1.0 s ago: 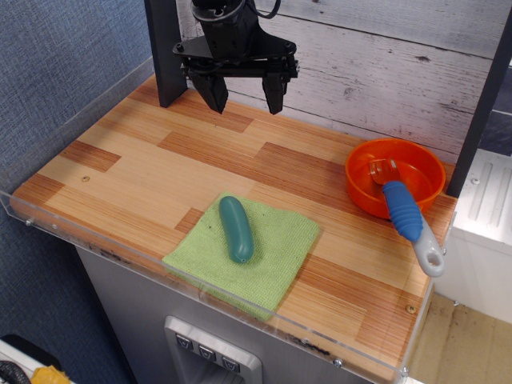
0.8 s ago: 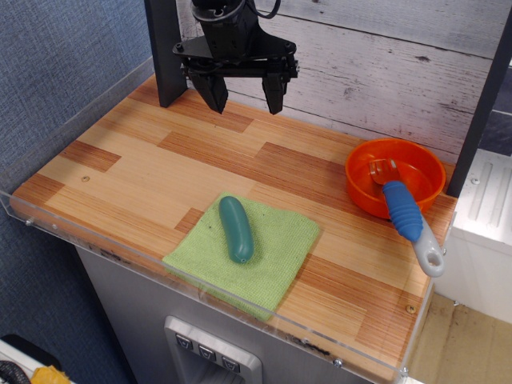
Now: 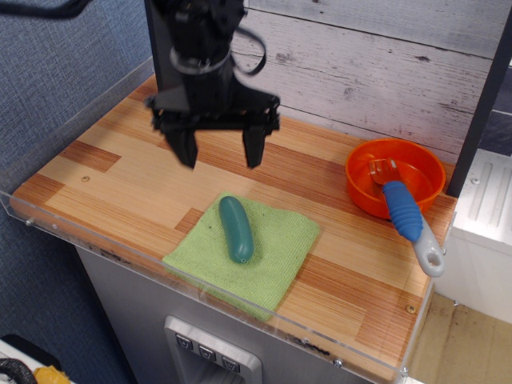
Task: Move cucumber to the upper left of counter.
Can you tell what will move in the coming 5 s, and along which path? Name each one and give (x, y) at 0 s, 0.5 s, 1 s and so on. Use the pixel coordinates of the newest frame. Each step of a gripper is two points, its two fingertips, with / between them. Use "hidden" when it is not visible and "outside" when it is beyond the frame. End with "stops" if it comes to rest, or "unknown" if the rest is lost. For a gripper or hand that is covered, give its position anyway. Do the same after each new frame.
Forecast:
green toy cucumber: (236, 229) (236, 229) (236, 229) (232, 230) (226, 232) (213, 205) (214, 159) (222, 127) (222, 122) (214, 121) (214, 121)
black robot gripper: (191, 168)/(253, 168) (193, 205)/(256, 202) (196, 234)/(258, 227) (201, 242)/(252, 236) (210, 250)/(245, 246) (199, 224)/(235, 218) (202, 177)/(236, 170) (209, 143)/(239, 139) (207, 135)/(234, 134) (193, 133)/(227, 130) (184, 133)/(230, 127)

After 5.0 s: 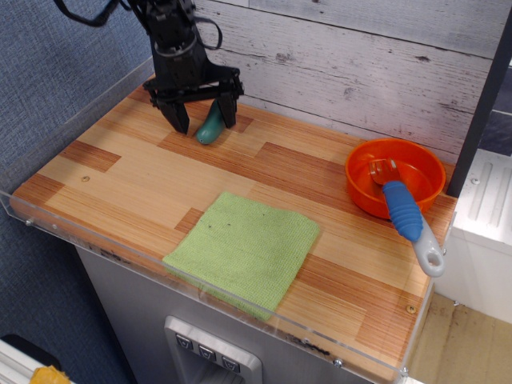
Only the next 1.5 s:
black robot gripper: (184, 133)/(230, 127) (164, 125)/(214, 117) (138, 125)/(194, 116) (102, 166)/(162, 156)

